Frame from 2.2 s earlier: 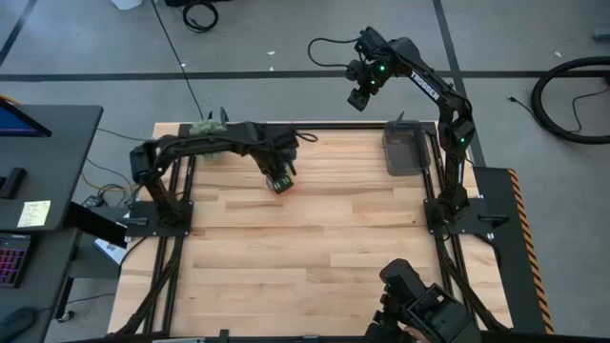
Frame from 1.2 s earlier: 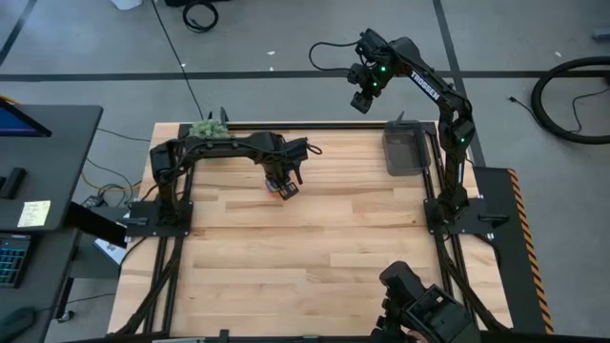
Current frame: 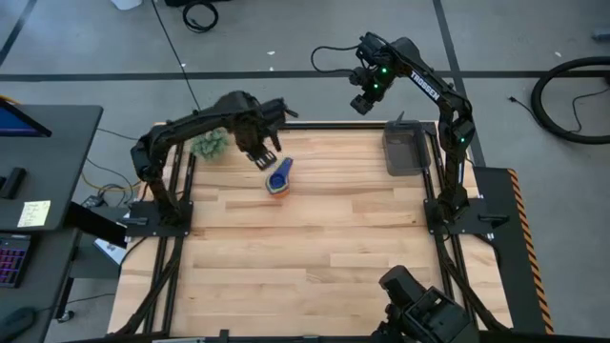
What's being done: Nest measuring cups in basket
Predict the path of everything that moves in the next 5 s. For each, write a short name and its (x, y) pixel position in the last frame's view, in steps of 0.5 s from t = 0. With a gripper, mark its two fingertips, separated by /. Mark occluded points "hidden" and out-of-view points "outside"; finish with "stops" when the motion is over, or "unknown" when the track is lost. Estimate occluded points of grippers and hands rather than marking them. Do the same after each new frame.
robot's left gripper: (252, 154)/(256, 158) (232, 135)/(235, 139) (241, 137)/(244, 141) (234, 133)/(237, 136) (235, 134)/(239, 137) (237, 141)/(241, 144) (239, 144)/(243, 147) (239, 144)/(243, 147) (239, 144)/(243, 147) (236, 141)/(240, 144) (238, 160)/(242, 162)
robot's right gripper: (357, 113)/(362, 108) (348, 129)/(351, 123) (342, 155)/(341, 146) (341, 161)/(339, 152) (338, 160)/(338, 150) (333, 158)/(333, 149) (323, 153)/(323, 143) (294, 132)/(294, 121) (305, 146)/(304, 135) (302, 147)/(303, 137) (284, 133)/(286, 122)

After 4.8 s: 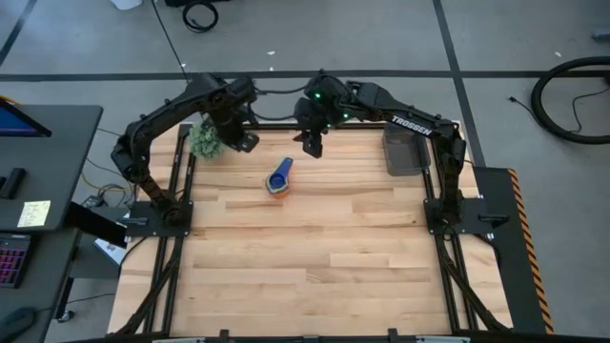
robot's left gripper: (235, 148)/(240, 150) (245, 162)/(249, 164) (245, 159)/(250, 161) (247, 159)/(253, 161) (247, 159)/(260, 165) (253, 165)/(265, 170) (255, 175)/(267, 180) (263, 177)/(274, 181) (264, 175)/(276, 180) (266, 176)/(277, 181) (269, 177)/(280, 182)
robot's right gripper: (295, 142)/(296, 132) (272, 119)/(274, 108) (260, 97)/(263, 86) (260, 95)/(262, 83) (260, 95)/(262, 83) (273, 115)/(276, 105) (282, 121)/(285, 112) (282, 122)/(285, 112) (282, 122)/(285, 113) (296, 134)/(298, 125) (296, 135)/(298, 125)

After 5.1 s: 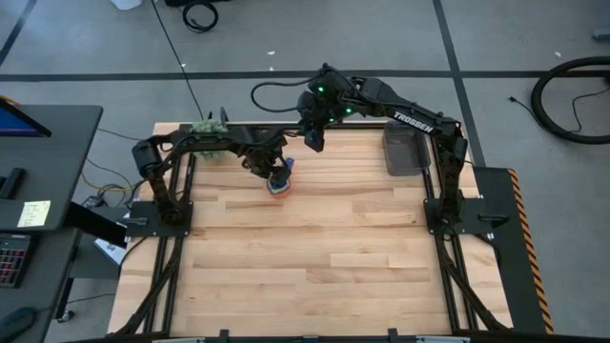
robot's right gripper: (297, 135)/(299, 126) (298, 136)/(300, 127) (309, 145)/(310, 136) (335, 162)/(336, 153) (321, 155)/(322, 146) (337, 162)/(336, 153) (324, 157)/(324, 147) (310, 149)/(310, 139) (280, 123)/(281, 112) (262, 91)/(264, 78) (260, 84)/(263, 71)

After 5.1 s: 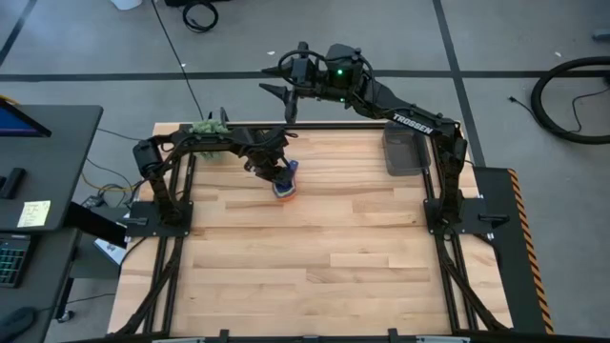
robot's right gripper: (260, 84)/(263, 71) (260, 84)/(263, 71) (260, 84)/(263, 71) (260, 84)/(263, 71) (260, 84)/(263, 71) (260, 84)/(263, 71) (260, 84)/(263, 71) (260, 84)/(263, 71) (260, 84)/(263, 71) (275, 113)/(276, 102) (295, 136)/(296, 125)

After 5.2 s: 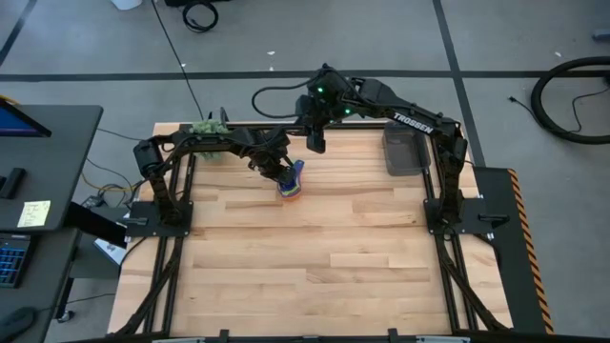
robot's right gripper: (295, 136)/(296, 125) (293, 136)/(294, 126) (292, 136)/(293, 126) (306, 146)/(306, 136) (319, 161)/(319, 151) (312, 184)/(313, 177) (312, 191)/(314, 185) (298, 198)/(302, 194) (290, 186)/(298, 185) stops

